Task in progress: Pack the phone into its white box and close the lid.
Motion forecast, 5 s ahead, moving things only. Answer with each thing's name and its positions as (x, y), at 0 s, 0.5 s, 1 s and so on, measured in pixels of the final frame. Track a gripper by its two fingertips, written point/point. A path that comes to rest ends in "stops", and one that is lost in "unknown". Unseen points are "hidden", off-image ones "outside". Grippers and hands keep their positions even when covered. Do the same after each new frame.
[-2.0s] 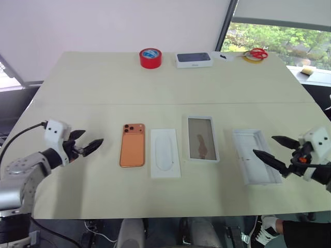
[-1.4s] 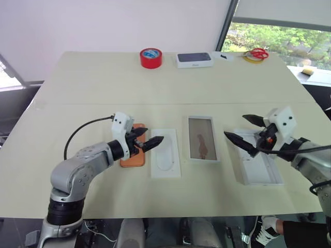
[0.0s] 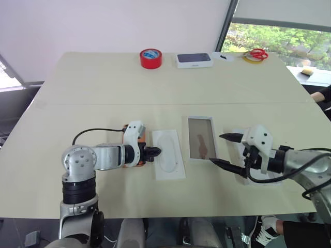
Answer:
white insert tray: (169, 154) (164, 150) (156, 139) (145, 127) (152, 124) (174, 132) (174, 133) (175, 137) stops
white box base with brown interior: (202, 139) (202, 139) (202, 139) (194, 141) (175, 138) stops
left gripper: (161, 150)/(159, 152) (157, 143)/(155, 146) (148, 133)/(146, 135) (136, 122)/(133, 124) (143, 119)/(141, 121) (165, 126)/(163, 128) (167, 128)/(165, 129) (163, 129)/(158, 127) (150, 131)/(141, 123) (139, 133)/(126, 122) (134, 133)/(121, 122)
right gripper: (209, 159)/(219, 136) (206, 167)/(212, 142) (200, 164)/(202, 155) (190, 165)/(192, 162) (175, 165)/(175, 150) (202, 158)/(208, 136) (202, 156)/(208, 135) (192, 149)/(197, 134) (177, 139)/(180, 132) (168, 135)/(169, 133) (166, 142)/(168, 140)

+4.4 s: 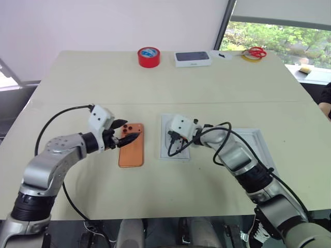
orange phone: (132, 145) (132, 145) (132, 145) (132, 145) (132, 145) (133, 145) (136, 146) (135, 146) (134, 146) (137, 143) (161, 135)
white insert tray: (175, 137) (174, 137) (174, 138) (174, 140) (173, 141) (174, 141) (175, 142) (175, 142) (174, 142) (175, 142) (178, 143)
left gripper: (141, 133)/(128, 121) (134, 133)/(121, 122) (133, 132)/(121, 121) (129, 130)/(114, 120) (122, 141)/(118, 140) (131, 145)/(128, 146) (143, 146)/(139, 148) (141, 147)/(137, 149) (136, 147)/(133, 150) (135, 143)/(132, 146) (157, 134)/(155, 137)
right gripper: (168, 133)/(170, 132) (165, 139)/(167, 138) (169, 151)/(170, 149) (167, 142)/(168, 140) (149, 144)/(150, 141) (145, 146)/(147, 143) (147, 148)/(148, 145) (146, 149)/(147, 146) (145, 149)/(146, 147) (148, 146)/(149, 143) (181, 138)/(182, 137)

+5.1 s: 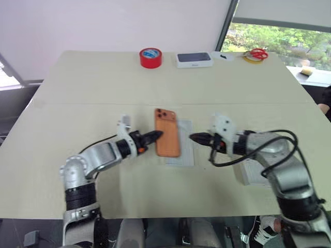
orange phone: (167, 133) (174, 138) (178, 142) (186, 145) (199, 151) (213, 156) (217, 160) stops
white box base with brown interior: (179, 143) (179, 143) (179, 143) (187, 146) (200, 152) (213, 158) (217, 161) stops
white box lid with orange phone picture: (256, 157) (256, 157) (256, 157) (257, 157) (258, 158) (259, 158) (260, 158) (261, 158) (263, 158) (263, 154) (222, 113)
left gripper: (163, 132)/(161, 135) (174, 135)/(171, 137) (177, 135)/(174, 135) (174, 141)/(171, 141) (186, 150)/(184, 149) (198, 159)/(196, 157) (200, 160)/(198, 158) (192, 156)/(190, 153) (187, 153)/(185, 148) (187, 160)/(186, 153) (167, 135)/(164, 130)
right gripper: (189, 137)/(190, 135) (200, 136)/(200, 135) (207, 136)/(208, 134) (212, 140)/(213, 139) (219, 149)/(219, 147) (226, 158)/(226, 154) (232, 161)/(233, 158) (237, 161)/(242, 159) (239, 156)/(252, 151) (242, 156)/(244, 154) (213, 112)/(216, 113)

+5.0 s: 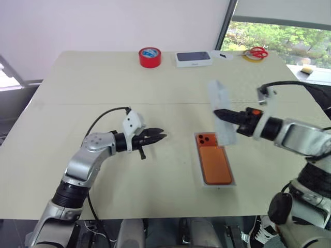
white box lid with orange phone picture: (222, 113) (179, 138) (190, 151) (201, 154) (210, 157) (214, 158) (217, 158) stops
left gripper: (167, 135)/(164, 130) (168, 135)/(165, 130) (184, 147)/(183, 142) (188, 151)/(186, 147) (187, 155)/(185, 151) (193, 157)/(191, 153) (197, 157)/(196, 152) (200, 156)/(198, 152) (202, 143)/(200, 139) (180, 136)/(177, 132) (137, 124)/(134, 121)
right gripper: (213, 112)/(216, 113) (171, 133)/(174, 134) (191, 127)/(193, 126) (214, 131)/(216, 130) (225, 143)/(227, 141) (229, 150)/(230, 149) (228, 156)/(229, 154) (227, 158)/(229, 156) (234, 159)/(235, 157) (238, 152)/(240, 150) (250, 131)/(251, 130)

